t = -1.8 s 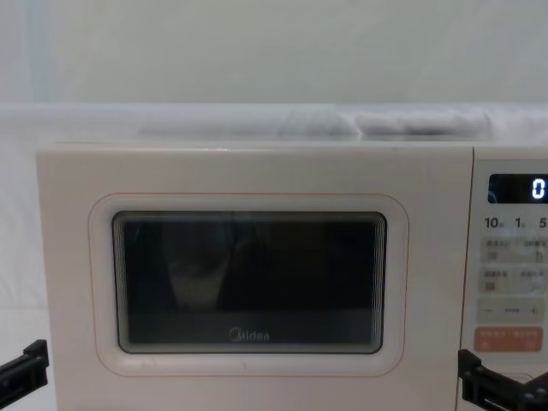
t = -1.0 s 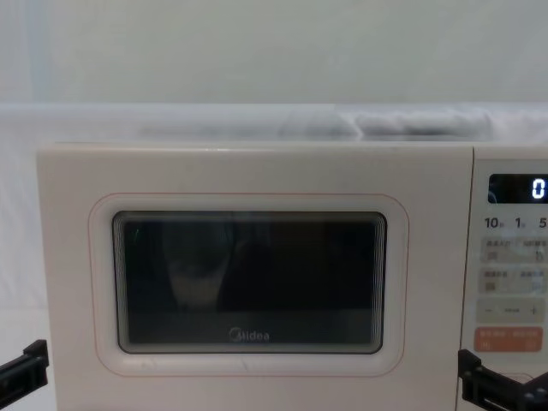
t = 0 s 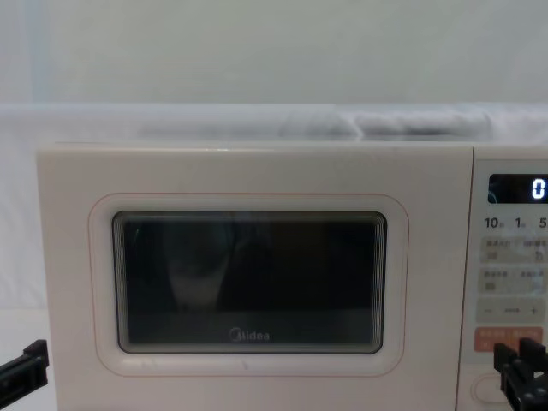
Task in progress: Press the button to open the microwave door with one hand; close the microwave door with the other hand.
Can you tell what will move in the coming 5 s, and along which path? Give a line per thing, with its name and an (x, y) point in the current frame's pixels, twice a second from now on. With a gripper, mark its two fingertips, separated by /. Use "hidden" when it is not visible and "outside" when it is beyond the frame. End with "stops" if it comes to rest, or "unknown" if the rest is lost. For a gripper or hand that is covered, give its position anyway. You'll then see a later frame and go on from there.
microwave door: (255, 280) (255, 280) (255, 280) (255, 280) (255, 280) (255, 280) (255, 280) (255, 280) (261, 284) (259, 294) (117, 299)
right gripper: (502, 354)/(525, 348) (512, 354)/(521, 352) (518, 362)/(527, 360) (516, 369)/(525, 367) (497, 389)/(506, 388) (498, 389)/(506, 388) (498, 389)/(507, 388) (496, 388)/(505, 387) (491, 387)/(500, 386) (487, 385)/(495, 384) (491, 383)/(500, 382)

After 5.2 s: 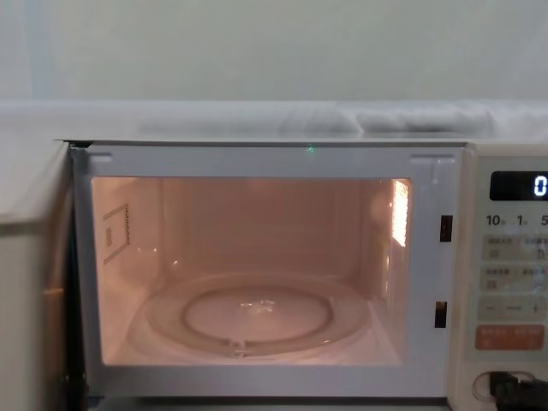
right gripper: (495, 382)/(503, 381) (501, 390)/(509, 389) (504, 380)/(513, 379) (521, 358)/(531, 356) outside outside outside outside outside outside outside

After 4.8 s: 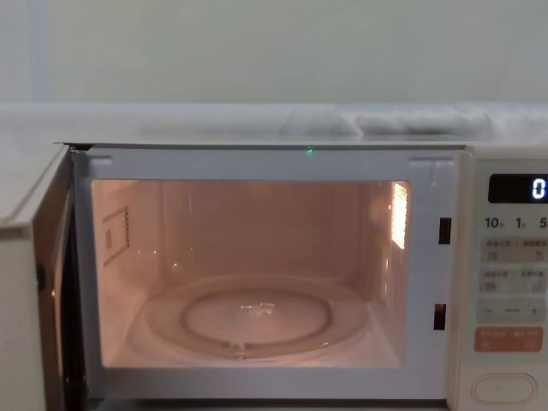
microwave door: (33, 297) (33, 297) (33, 297) (33, 297) (33, 297) (54, 298) (161, 301) (248, 303) (256, 300) (263, 297) (267, 294)
left gripper: outside outside outside outside outside outside outside (132, 199)/(121, 196) (211, 204)/(202, 200) (291, 208)/(282, 204) (346, 199)/(336, 194)

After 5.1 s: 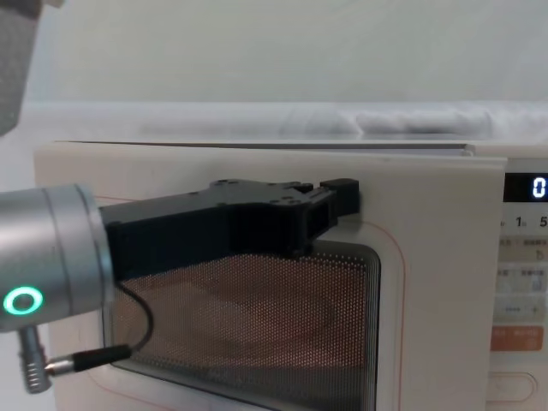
microwave door: (267, 293) (268, 289) (266, 284) (263, 282) (260, 281) (257, 281) stops
left gripper: (355, 196)/(346, 192) (335, 194)/(325, 191) (336, 184)/(327, 181) (332, 178)/(323, 175) (324, 175)/(315, 172) (318, 175)/(308, 172) (313, 179)/(304, 176) (311, 182)/(302, 179) (310, 183)/(301, 180) (309, 185)/(300, 182) (206, 227)/(200, 224)

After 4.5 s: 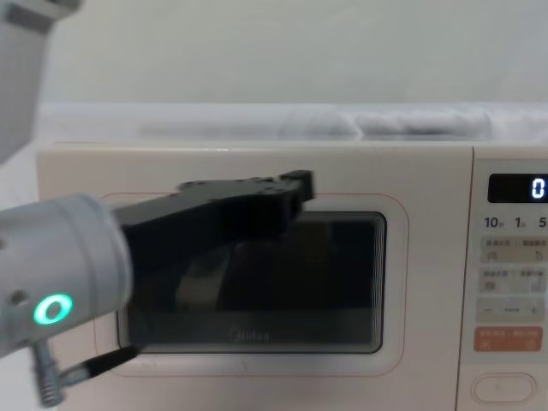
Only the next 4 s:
left gripper: (309, 185)/(300, 182) (206, 227)/(200, 224) (104, 270)/(100, 267) (1, 313)/(0, 310) outside (0, 342)/(0, 339) (15, 343)/(5, 341) stops

